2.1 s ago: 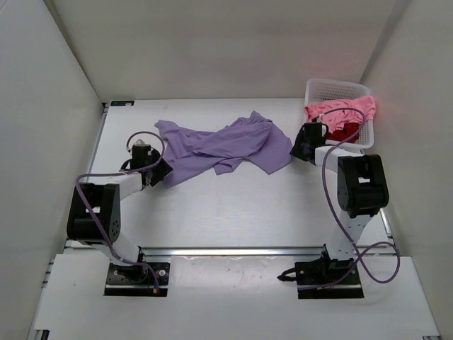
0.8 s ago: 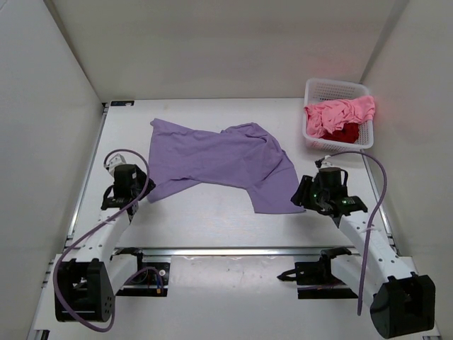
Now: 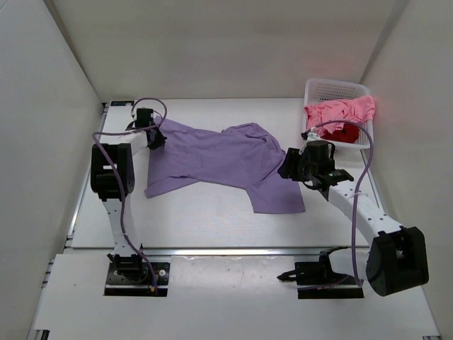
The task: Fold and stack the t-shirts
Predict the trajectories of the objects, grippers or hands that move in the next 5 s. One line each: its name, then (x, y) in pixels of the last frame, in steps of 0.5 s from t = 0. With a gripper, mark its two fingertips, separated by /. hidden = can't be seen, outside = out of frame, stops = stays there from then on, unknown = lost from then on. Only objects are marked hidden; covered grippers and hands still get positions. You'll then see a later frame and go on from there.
purple t-shirt: (225, 162) (225, 162) (225, 162) (226, 161) (227, 160) (228, 159) (228, 156) (227, 153) (229, 148) stops
robot's left gripper: (162, 144)/(163, 143) (166, 114)/(171, 110) (153, 135)/(168, 127) (169, 133)/(169, 133) (147, 139)/(166, 132) (165, 139)/(165, 139) (159, 123)/(159, 123) (154, 114)/(154, 114) (151, 122)/(170, 113) (142, 166)/(148, 159) (153, 163)/(155, 159)
robot's right gripper: (279, 171)/(288, 172) (282, 161)/(294, 165) (266, 131)/(278, 133) (269, 136)/(270, 136) (269, 126)/(270, 126) (270, 125)/(271, 125) (274, 124)/(275, 124) (277, 126)/(278, 126) (274, 121)/(281, 122) (270, 119)/(278, 121) (269, 119)/(276, 120)

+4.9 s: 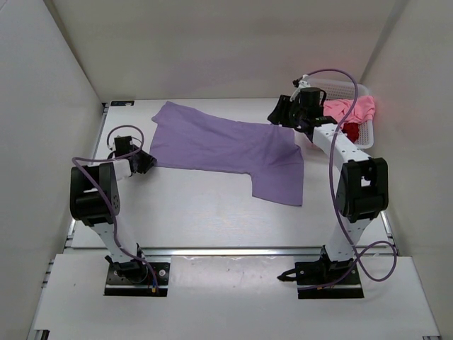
purple t-shirt: (229, 147) (230, 147) (231, 147) (231, 147) (231, 147) (228, 141) (223, 134) (219, 133) (216, 94) (217, 139) (217, 162)
robot's left gripper: (152, 164)/(155, 159) (153, 159)/(153, 159) (158, 146)/(158, 146) (160, 148)/(160, 148) (162, 149)/(162, 149) (110, 54)/(110, 54) (117, 50)/(117, 50) (142, 66)/(142, 66) (113, 54)/(113, 54) (134, 164)/(134, 164) (135, 167)/(135, 167)
robot's right gripper: (268, 118)/(276, 119) (280, 153)/(288, 155) (300, 200)/(307, 204) (295, 201)/(299, 204) (296, 197)/(296, 197) (317, 56)/(317, 56) (337, 12)/(337, 12) (312, 43)/(312, 43) (335, 45)/(335, 45) (303, 177)/(303, 177) (303, 180)/(303, 180)

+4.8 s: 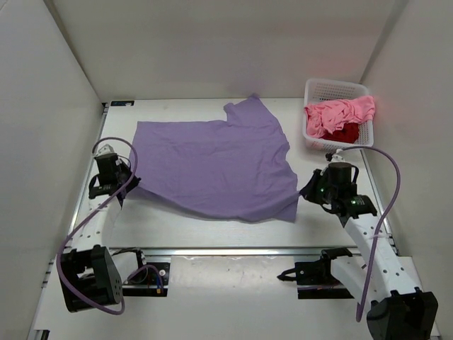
purple t-shirt: (217, 164) (216, 157) (215, 153) (215, 152) (215, 152) (216, 152) (217, 152) (223, 154) stops
robot's left gripper: (135, 178)/(135, 178) (135, 159)/(135, 159) (137, 159)/(138, 158) (124, 178)/(132, 170) (132, 186)/(136, 181) (136, 182)/(136, 182) (141, 183)/(141, 183) (132, 188)/(150, 174) (194, 169)/(194, 169) (198, 176)/(199, 176) (199, 176)/(199, 176)
robot's right gripper: (302, 191)/(302, 191) (294, 148)/(294, 148) (284, 136)/(284, 136) (281, 134)/(286, 135) (294, 185)/(300, 188) (292, 187)/(295, 189) (298, 185)/(298, 185) (298, 178)/(303, 181) (272, 167)/(276, 168) (267, 172)/(271, 173) (266, 169)/(268, 170)

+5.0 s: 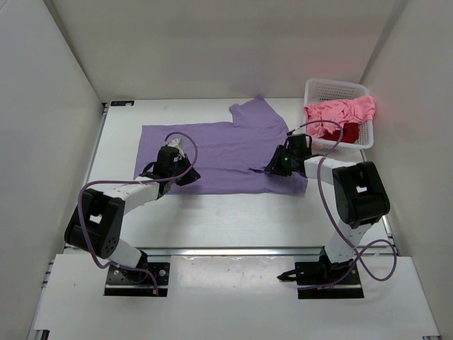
purple t-shirt: (223, 154) (223, 154) (222, 155) (222, 155) (221, 156) (221, 162) (222, 170) stops
robot's left gripper: (199, 176)/(199, 176) (199, 176)/(199, 176) (198, 173)/(199, 173) (179, 189)/(179, 189) (163, 181)/(163, 181) (157, 198)/(157, 198) (163, 173)/(163, 173) (139, 126)/(143, 123) (138, 139)/(144, 136) (141, 138)/(141, 138) (143, 135)/(143, 135)
robot's right gripper: (266, 169)/(268, 170) (257, 145)/(258, 146) (256, 155)/(256, 155) (262, 183)/(262, 183) (267, 186)/(267, 186) (272, 198)/(272, 198) (270, 175)/(270, 175) (252, 136)/(252, 136) (260, 128)/(260, 128) (257, 122)/(259, 122) (267, 116)/(272, 116)

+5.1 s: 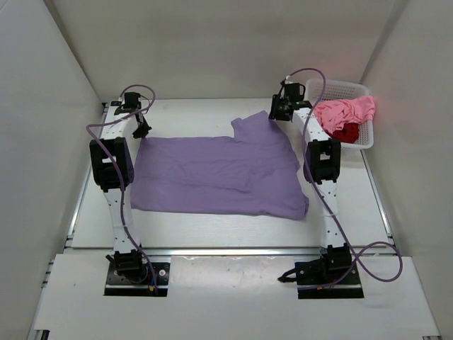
purple t-shirt: (222, 171) (222, 171) (222, 171) (222, 171) (222, 171) (222, 172) (222, 174) (220, 180) (220, 185) (220, 189) (220, 191)
robot's left gripper: (143, 135)/(143, 135) (144, 134)/(144, 134) (145, 135)/(145, 135) (146, 137)/(146, 137) (147, 136)/(147, 136) (147, 137)/(147, 137) (145, 139)/(145, 139) (141, 146)/(141, 146) (133, 154)/(133, 154) (134, 163)/(134, 163) (134, 159)/(139, 156)
robot's right gripper: (270, 116)/(275, 117) (267, 116)/(271, 117) (268, 118)/(272, 118) (271, 117)/(275, 118) (269, 119)/(272, 120) (270, 121)/(270, 121) (273, 120)/(273, 120) (280, 153)/(280, 153) (290, 176)/(290, 176) (289, 202)/(289, 202) (286, 186)/(286, 186)

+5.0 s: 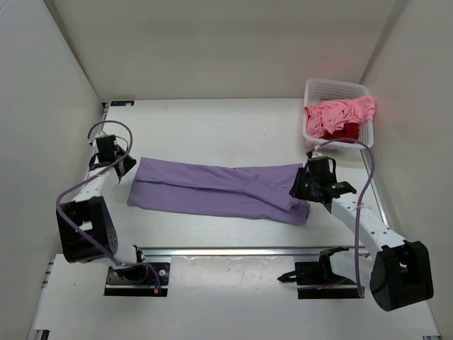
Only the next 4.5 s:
robot's left gripper: (128, 166)/(133, 161) (202, 168)/(206, 167) (199, 182)/(203, 181) (199, 178)/(203, 177) (199, 173)/(203, 172) (225, 180)/(231, 179) (241, 207)/(248, 207) (250, 209)/(250, 209) (250, 208)/(250, 208) (243, 205)/(244, 205)
robot's right gripper: (290, 193)/(292, 193) (258, 173)/(262, 173) (252, 176)/(256, 176) (248, 190)/(248, 190) (240, 206)/(244, 205) (274, 197)/(277, 198) (283, 193)/(287, 194) (290, 192)/(294, 193) (292, 198)/(294, 200) (285, 206)/(285, 206)

